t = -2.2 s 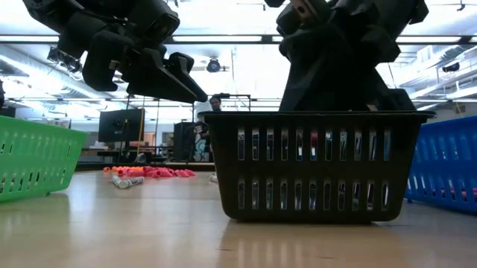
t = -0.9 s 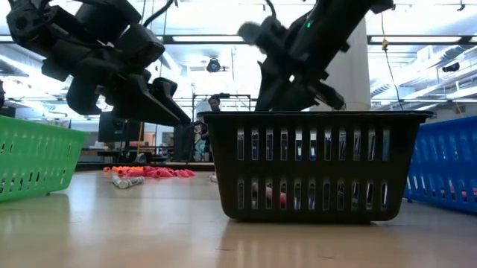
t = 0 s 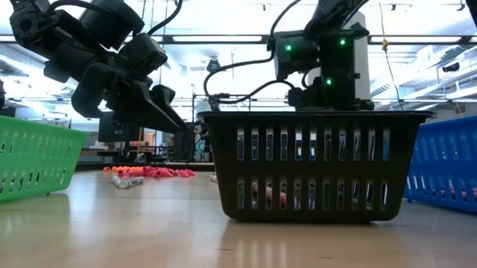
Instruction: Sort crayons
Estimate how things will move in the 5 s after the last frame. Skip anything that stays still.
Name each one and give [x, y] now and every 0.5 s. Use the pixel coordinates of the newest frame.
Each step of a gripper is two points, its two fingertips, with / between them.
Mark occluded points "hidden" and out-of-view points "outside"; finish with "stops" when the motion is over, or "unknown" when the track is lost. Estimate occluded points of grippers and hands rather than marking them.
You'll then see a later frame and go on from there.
robot's left gripper: [187, 130]/[177, 130] [186, 131]/[176, 132] [183, 135]/[172, 137] [183, 134]/[173, 135] [184, 134]/[174, 135] [184, 134]/[174, 135] [183, 134]/[173, 135] [185, 131]/[175, 132] [186, 131]/[176, 131] [187, 128]/[177, 130] [193, 119]/[181, 124]
robot's right gripper: [336, 158]/[341, 156] [341, 161]/[345, 159] [347, 176]/[353, 174] [354, 184]/[357, 183] [355, 161]/[357, 161] [404, 117]/[406, 118] outside outside outside [347, 86]/[353, 91] [329, 151]/[327, 149]

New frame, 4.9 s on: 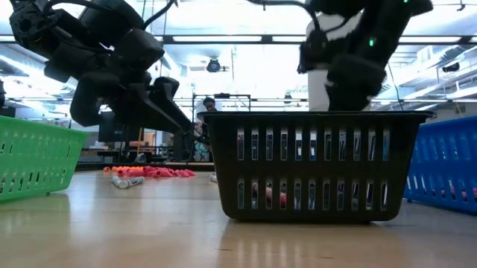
pink-capped marker: hidden hidden hidden hidden hidden hidden hidden hidden [315, 113] [301, 130] [283, 151]
robot's left gripper: [190, 124]/[178, 129] [201, 106]/[192, 107] [207, 91]/[201, 85] [209, 86]/[206, 76] [209, 87]/[206, 77] [209, 87]/[206, 78] [208, 89]/[205, 80] [208, 90]/[205, 81] [207, 91]/[204, 83] [207, 94]/[204, 85] [206, 96]/[203, 88]
robot's right gripper: [325, 140]/[325, 140] [341, 163]/[337, 161] [346, 155]/[338, 153] [344, 160]/[334, 157] [351, 179]/[340, 176] [346, 177]/[335, 174] [352, 183]/[341, 181] [352, 181]/[351, 181] [324, 126]/[320, 127] [302, 82]/[297, 83] [302, 157]/[295, 156]

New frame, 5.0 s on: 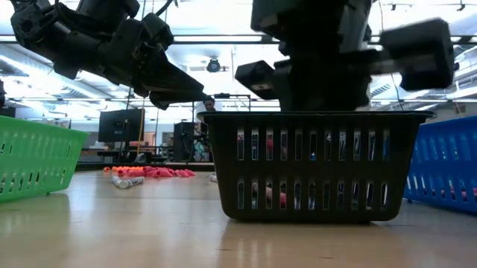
pink-capped marker: [283, 151] [285, 179] [289, 194] stops
pink-capped marker: hidden hidden hidden hidden hidden hidden hidden hidden [284, 76] [285, 151] [299, 184]
robot's left gripper: [206, 96]/[203, 88] [205, 97]/[202, 89] [205, 97]/[202, 89] [204, 100]/[201, 92] [204, 100]/[201, 92] [204, 100]/[201, 92] [204, 100]/[201, 92] [204, 101]/[202, 93] [204, 100]/[202, 93] [205, 100]/[202, 92] [189, 119]/[180, 112]
robot's right gripper: [302, 157]/[295, 156] [306, 150]/[290, 147] [289, 113]/[281, 111] [326, 163]/[320, 161] [335, 178]/[328, 176] [338, 184]/[331, 182] [340, 188]/[337, 187] [318, 139]/[316, 139] [287, 73]/[282, 74] [298, 153]/[290, 153] [294, 92]/[282, 93]

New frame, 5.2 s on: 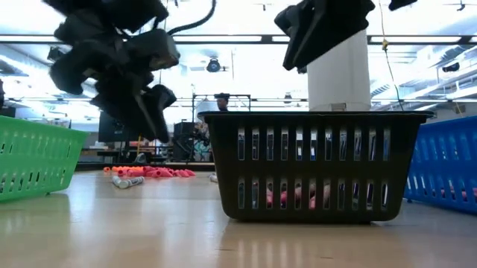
white marker: [132, 182] [132, 182] [132, 182] [132, 182] [132, 182] [132, 182] [143, 173] [144, 128] [121, 79] hidden hidden
robot's left gripper: [168, 141]/[154, 139] [156, 162]/[133, 162] [155, 166]/[136, 167] [154, 174]/[133, 176] [147, 182]/[126, 184] [145, 183]/[127, 185] [136, 183]/[135, 183] [158, 131]/[156, 131] [64, 75]/[60, 74] outside outside
robot's right gripper: [298, 65]/[288, 67] [306, 84]/[297, 83] [302, 78]/[293, 77] [299, 75]/[290, 75] [297, 72]/[288, 73] [297, 72]/[288, 73] [297, 73]/[288, 73] [313, 84]/[303, 84] [318, 89]/[308, 88] [297, 82]/[289, 80] [283, 86]/[276, 84]

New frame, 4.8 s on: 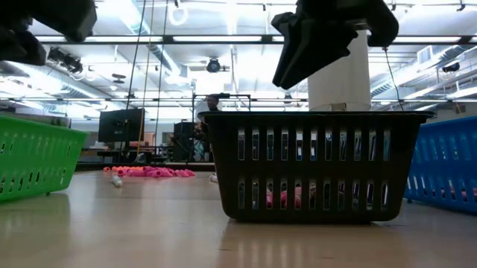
white marker: [117, 181] [117, 181] [117, 181] [117, 181] [117, 181] [122, 181] [135, 181] [136, 181] [133, 181] [125, 150] [118, 89]
robot's left gripper: outside outside [68, 100]/[50, 95] [138, 134]/[121, 137] [133, 172]/[116, 175] [131, 173]/[114, 176] [140, 169]/[123, 172] [146, 177]/[129, 180] [130, 187]/[129, 188] [134, 153]/[133, 154] [117, 92]/[115, 92]
robot's right gripper: [285, 85]/[278, 83] [279, 81]/[271, 79] [272, 75]/[265, 74] [268, 72]/[262, 72] [269, 69]/[264, 70] [267, 67]/[262, 68] [266, 66]/[261, 67] [265, 65]/[260, 67] [264, 64]/[259, 65] [259, 62]/[254, 62] [246, 60]/[240, 59]

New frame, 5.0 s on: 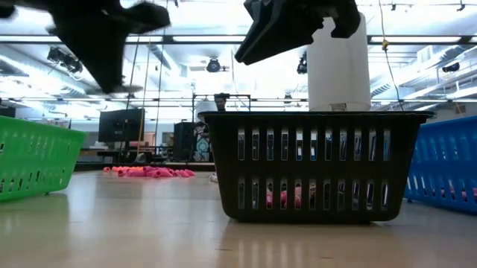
white marker: [118, 89] [39, 65] hidden hidden hidden hidden hidden hidden hidden hidden hidden
robot's left gripper: [117, 92]/[115, 92] [40, 70]/[38, 69] outside outside outside [98, 100]/[93, 100] [175, 114]/[171, 118] [223, 135]/[224, 136] [230, 152]/[236, 153] [228, 172]/[236, 174] [229, 175]/[233, 176]
robot's right gripper: [246, 60]/[240, 59] [239, 60]/[233, 58] [240, 60]/[233, 58] [240, 59]/[233, 58] [240, 58]/[233, 58] [251, 72]/[248, 74] [284, 73]/[281, 74] [318, 72]/[315, 72] [317, 67]/[314, 67] [314, 67]/[311, 66] [314, 66]/[311, 65]

